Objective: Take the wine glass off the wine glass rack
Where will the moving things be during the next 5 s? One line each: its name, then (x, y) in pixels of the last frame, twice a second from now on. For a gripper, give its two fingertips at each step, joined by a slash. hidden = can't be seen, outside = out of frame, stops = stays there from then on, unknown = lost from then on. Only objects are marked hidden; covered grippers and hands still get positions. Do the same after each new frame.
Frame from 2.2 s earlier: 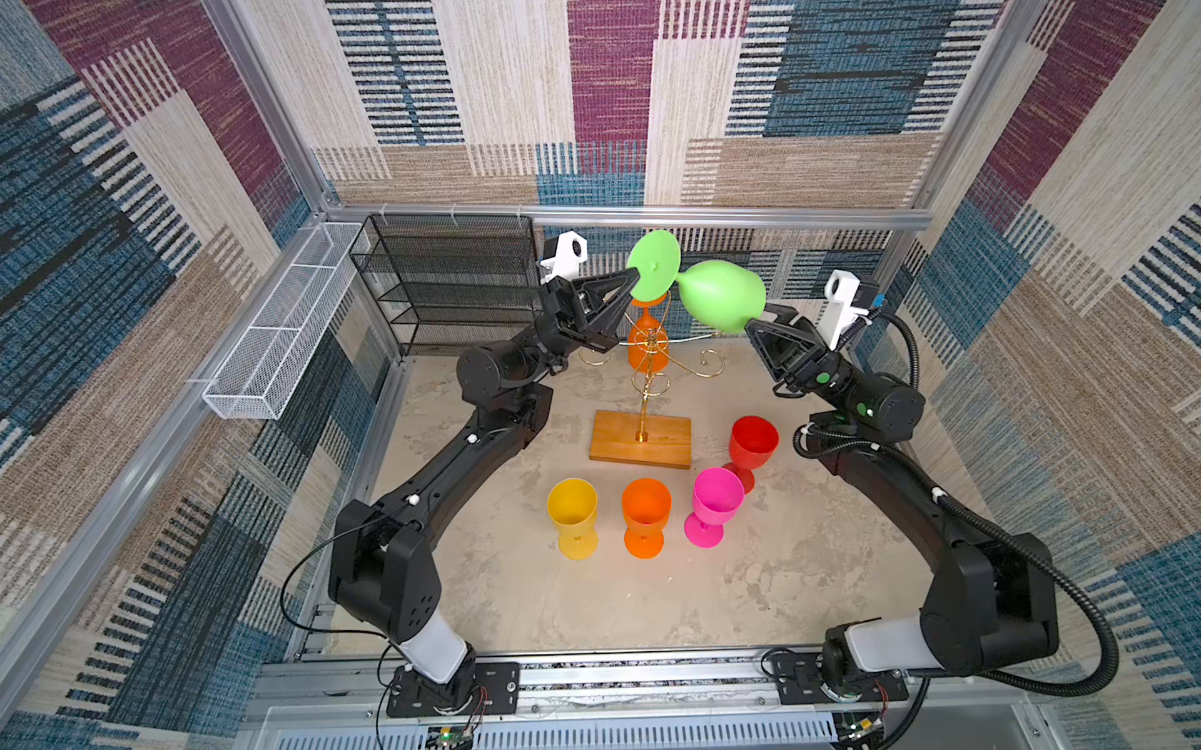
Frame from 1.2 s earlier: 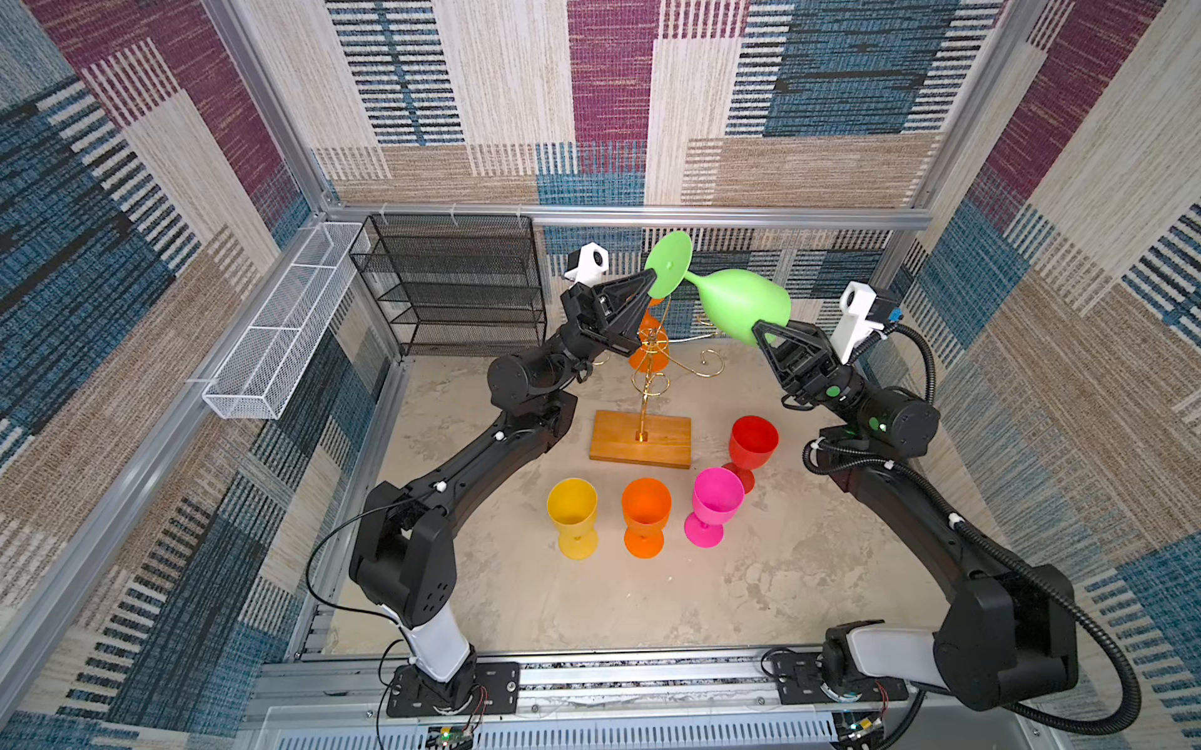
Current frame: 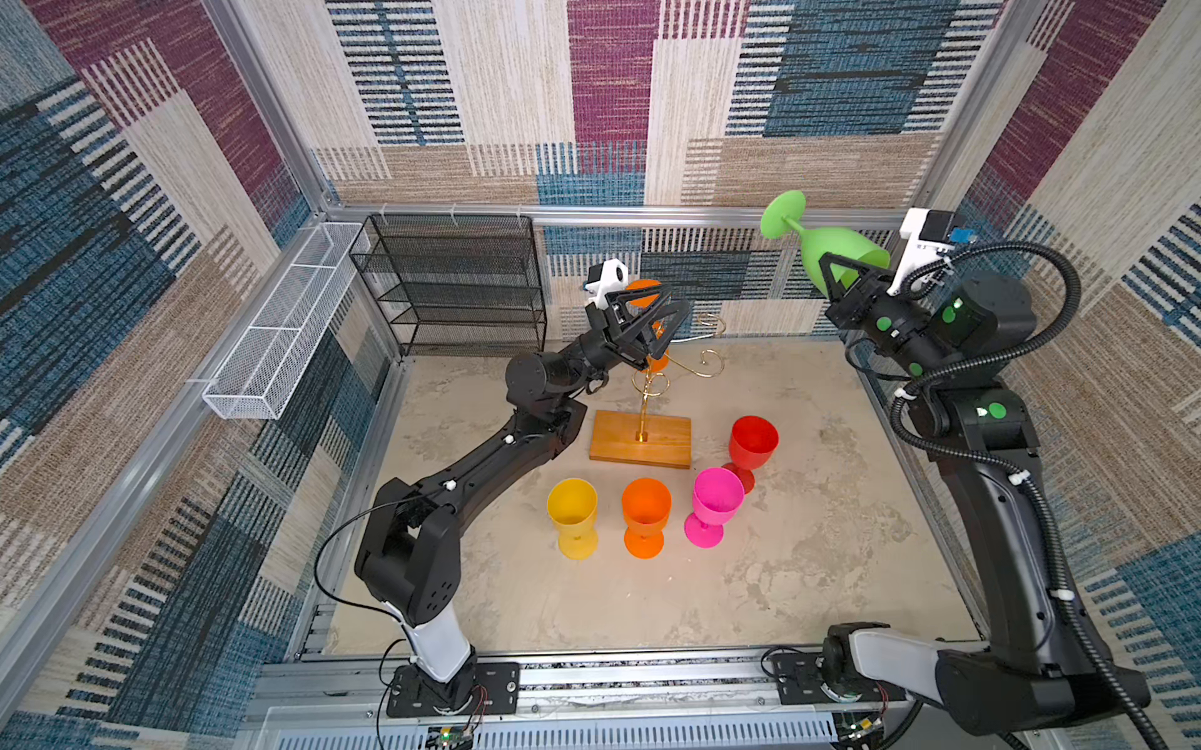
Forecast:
green wine glass: (829, 249) (803, 328) (779, 386) (773, 402) stops
robot's left gripper: (688, 304)/(670, 289) (685, 322)/(677, 310) (684, 331)/(679, 321) (684, 336)/(680, 327) (686, 339)/(683, 330) (688, 340)/(685, 330) (688, 341)/(684, 331) (686, 344)/(682, 333) (661, 336)/(664, 331) (625, 351)/(640, 354) (618, 355)/(634, 359)
robot's right gripper: (823, 256)/(825, 256) (797, 324)/(799, 324) (769, 374)/(771, 374) (758, 397)/(759, 398) (756, 400)/(758, 400) (754, 403)/(755, 403) (748, 401)/(757, 401) (751, 385)/(761, 385) (759, 323)/(769, 324) (701, 265)/(707, 267) (664, 274)/(671, 278)

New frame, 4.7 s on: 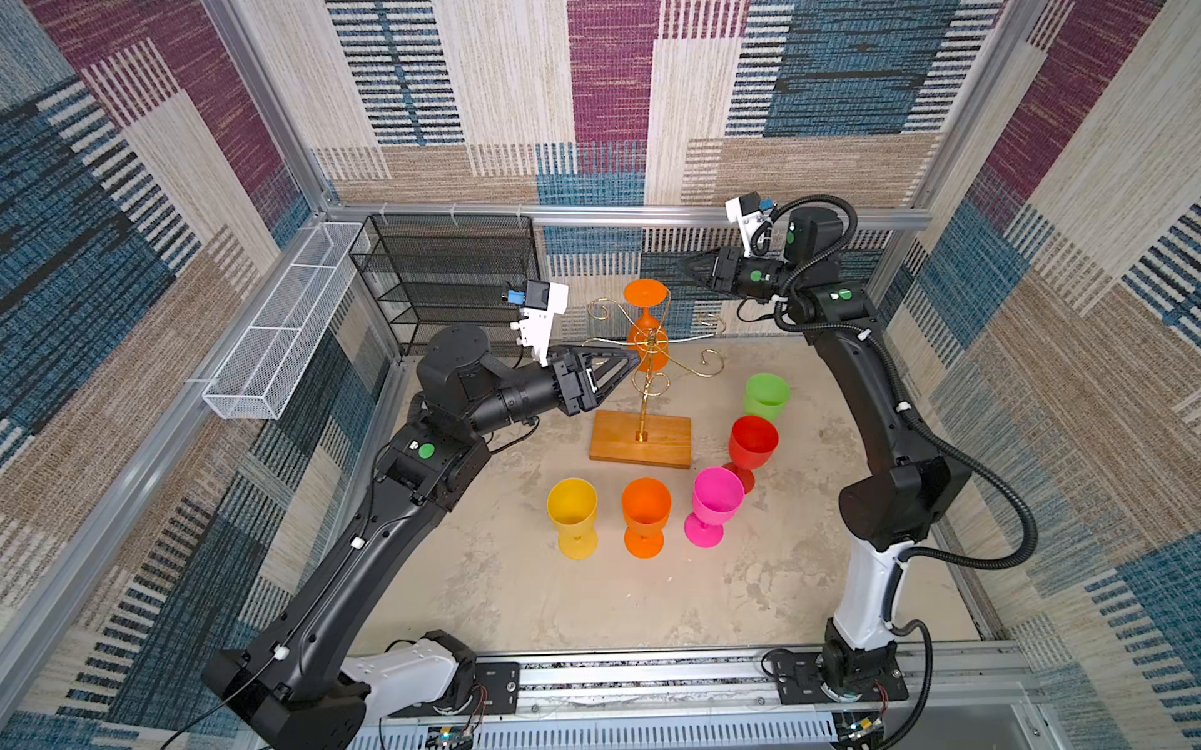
orange wine glass: (647, 330) (647, 330) (647, 330) (647, 330) (651, 326) (651, 313) (653, 304) (652, 297) (655, 299) stops
robot's right gripper: (679, 263)/(685, 266) (664, 279)/(673, 284) (662, 283)/(671, 288) (657, 285)/(667, 290) (650, 287)/(660, 292) (653, 293)/(655, 294) (655, 287)/(655, 288) (656, 278)/(657, 279) (663, 280)/(663, 281) stops

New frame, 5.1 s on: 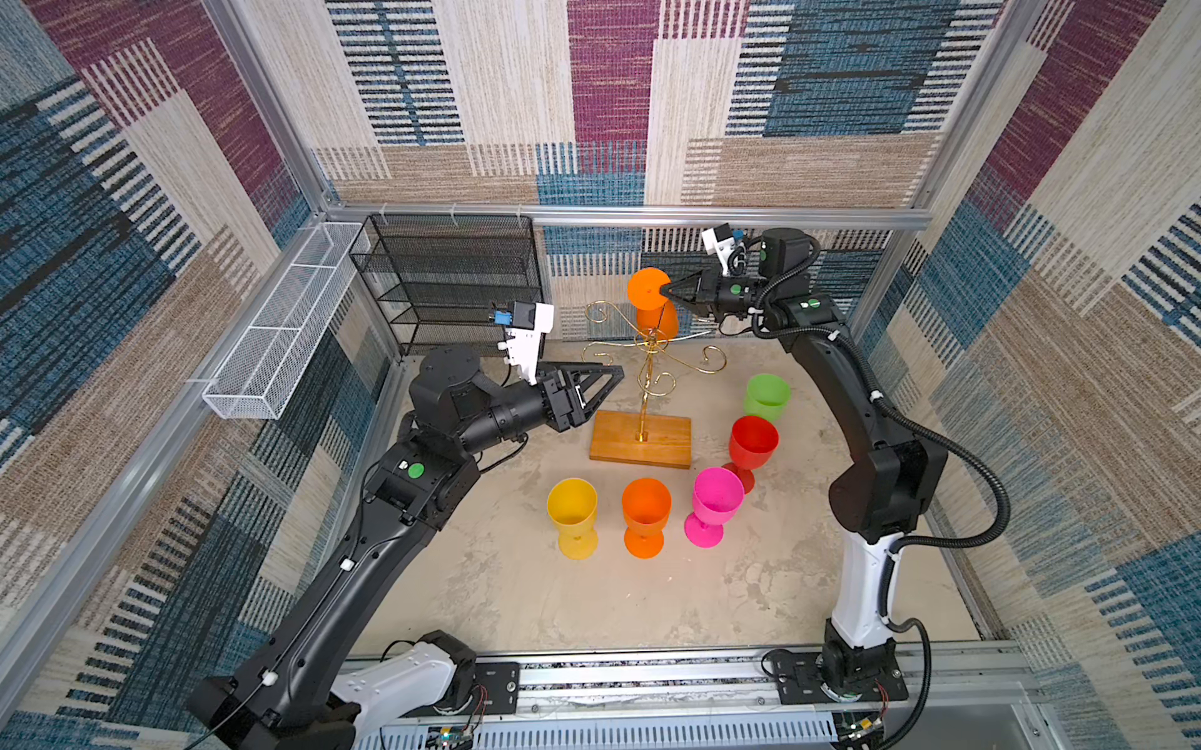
orange wine glass: (655, 307) (638, 302) (623, 293) (616, 268) (612, 246) (627, 259) (632, 275) (633, 283) (628, 289) stops
robot's left gripper: (603, 367)/(621, 372) (602, 368)/(620, 372) (600, 367)/(618, 371) (587, 366)/(606, 369) (545, 347)/(564, 349) (561, 327)/(573, 337) (564, 323)/(577, 333) (571, 315)/(582, 324) (586, 310)/(592, 322) stops
robot's right gripper: (661, 289)/(662, 290) (646, 296)/(646, 296) (633, 275)/(633, 275) (631, 254)/(631, 254) (654, 241)/(653, 241) (684, 253)/(683, 253) (694, 266)/(693, 266) (698, 273)/(697, 273) (692, 277)/(691, 278) (694, 273)/(693, 274) (699, 266)/(696, 267)

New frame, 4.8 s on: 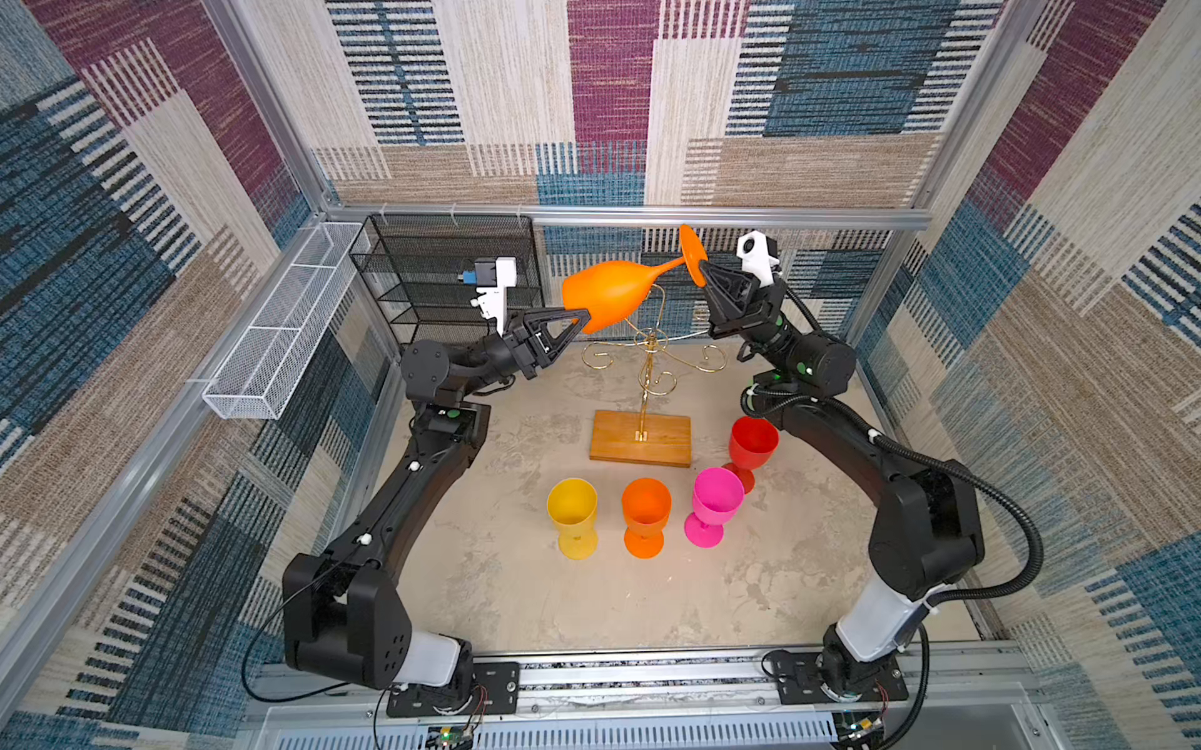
orange wine glass: (625, 289) (621, 292) (617, 296) (570, 360) (524, 423) (524, 455) (543, 461) (550, 459) stops
robot's left gripper: (589, 312)/(589, 315) (589, 318)/(589, 319) (581, 323)/(581, 325) (511, 310)/(513, 311) (493, 412)/(496, 411) (545, 458)/(547, 458) (561, 456)/(563, 456) (558, 454)/(568, 454) (553, 441)/(570, 441) (479, 415)/(511, 416) (418, 413)/(474, 410)
robot's right gripper: (697, 268)/(696, 268) (696, 267)/(688, 271) (722, 262)/(702, 272) (827, 240)/(827, 240) (831, 287)/(850, 291) (825, 293)/(845, 298) (827, 294)/(847, 298) (821, 296)/(841, 301) (816, 298)/(837, 303) (818, 311)/(845, 318) (836, 345)/(869, 356)

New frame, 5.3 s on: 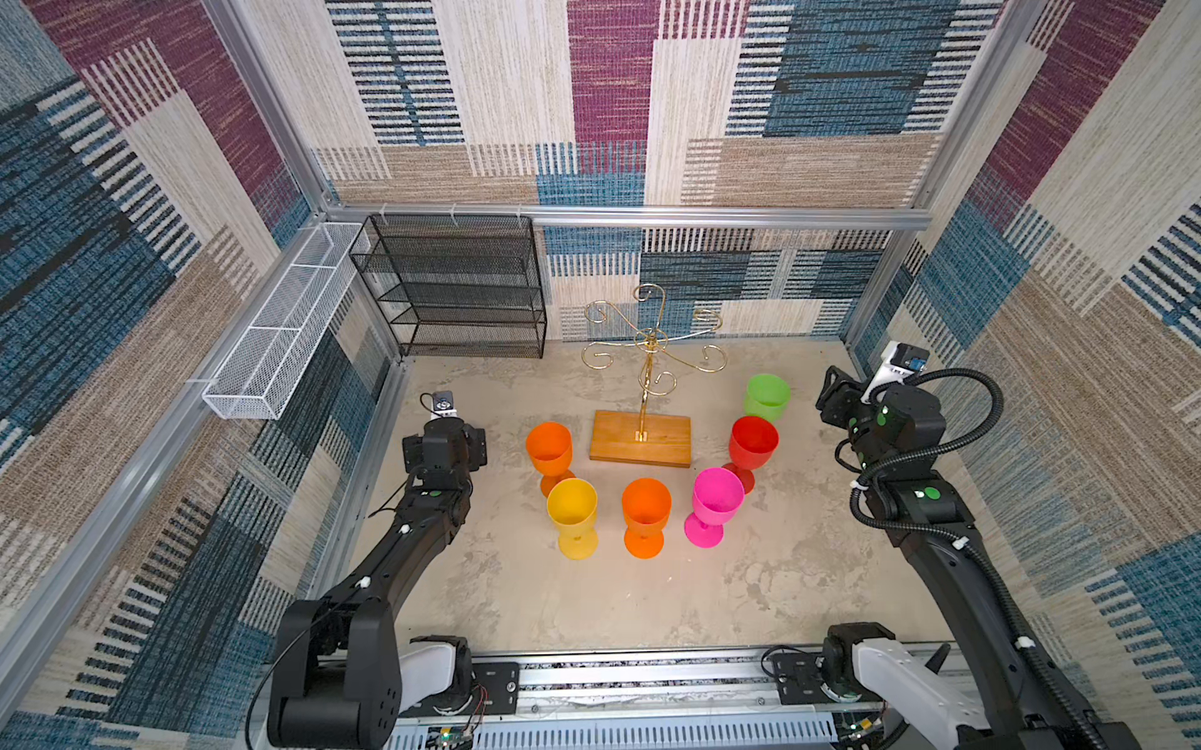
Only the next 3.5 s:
robot's left gripper: (418, 436)/(467, 430) (440, 470)/(486, 464) (441, 456)/(487, 449) stops
robot's right gripper: (831, 368)/(865, 380) (825, 407)/(861, 421) (816, 441)/(849, 454) (805, 431)/(839, 441) (784, 428)/(833, 436) stops

